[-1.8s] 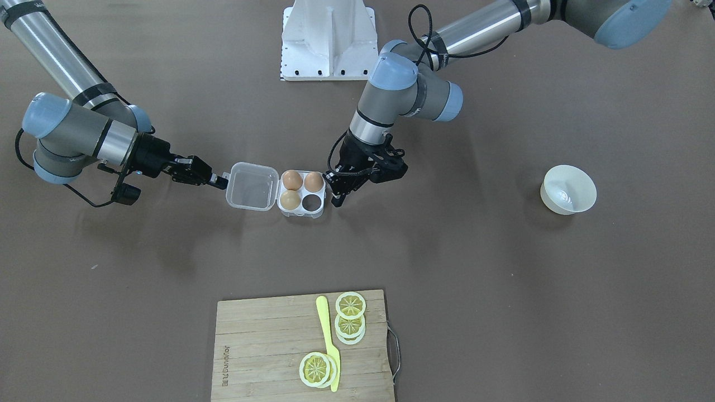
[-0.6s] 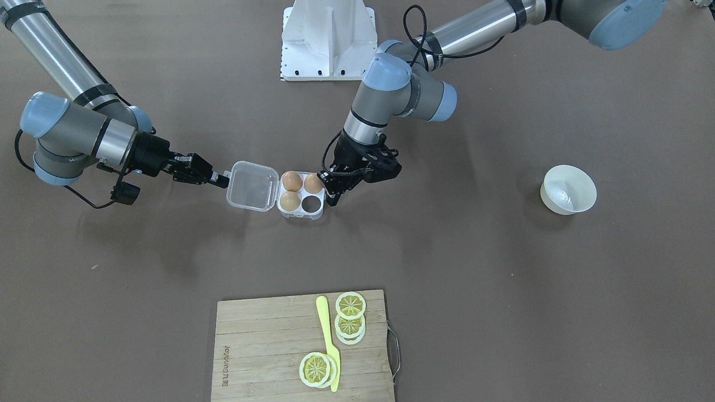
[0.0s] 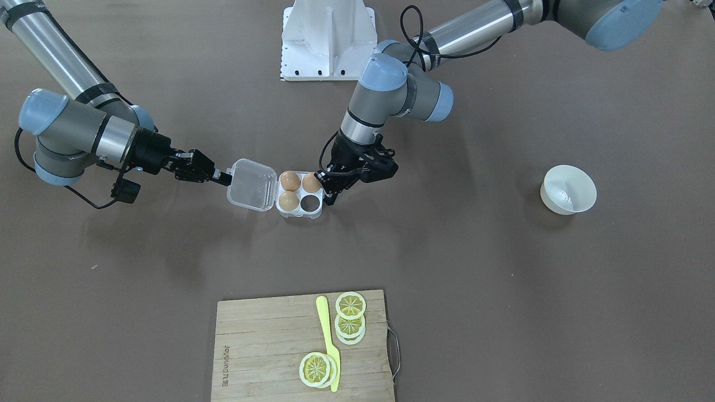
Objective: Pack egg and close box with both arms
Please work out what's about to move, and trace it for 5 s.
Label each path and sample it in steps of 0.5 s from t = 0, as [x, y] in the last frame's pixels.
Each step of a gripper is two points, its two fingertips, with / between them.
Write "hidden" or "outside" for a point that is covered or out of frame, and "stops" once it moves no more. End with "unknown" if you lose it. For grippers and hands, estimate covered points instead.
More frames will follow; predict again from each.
clear plastic egg box: [276, 189] [276, 188] [278, 188] [279, 188] [282, 189] [286, 189] stops
robot's right gripper: [229, 181]/[228, 181] [233, 177]/[233, 177] [240, 175]/[240, 176] [250, 173]/[250, 173] [257, 172]/[256, 172] [267, 170]/[266, 170] [279, 168]/[279, 168] [283, 165]/[281, 167] [284, 163]/[281, 168] stops

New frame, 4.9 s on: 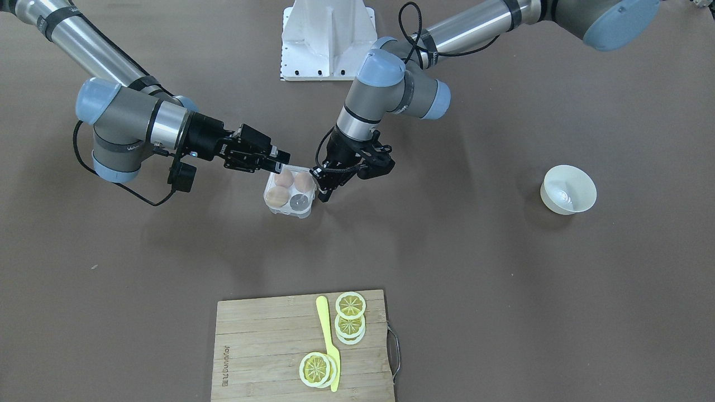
robot's left gripper: [322, 202]/[322, 202] [322, 202]/[322, 202] [322, 202]/[322, 202] [322, 202]/[322, 202] [323, 203]/[323, 203] [339, 198]/[339, 198] [356, 196]/[352, 198] [384, 178]/[355, 188] [447, 161]/[415, 170] [523, 158]/[490, 167] [611, 149]/[577, 157]
robot's right gripper: [285, 159]/[278, 169] [285, 159]/[278, 169] [285, 159]/[278, 168] [285, 159]/[279, 168] [286, 158]/[279, 167] [277, 160]/[271, 170] [246, 174]/[235, 185] [187, 192]/[173, 204] [95, 218]/[77, 230] [31, 224]/outside outside

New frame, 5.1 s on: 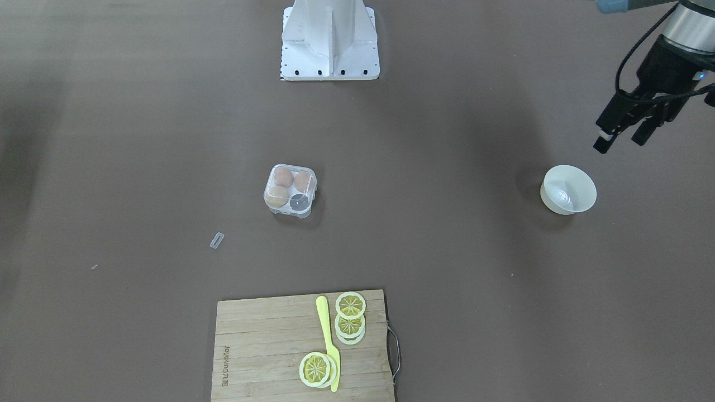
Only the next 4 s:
robot's left gripper: [635, 144]/[600, 152] [703, 122]/[665, 126] outside/[695, 103] outside outside outside outside stops

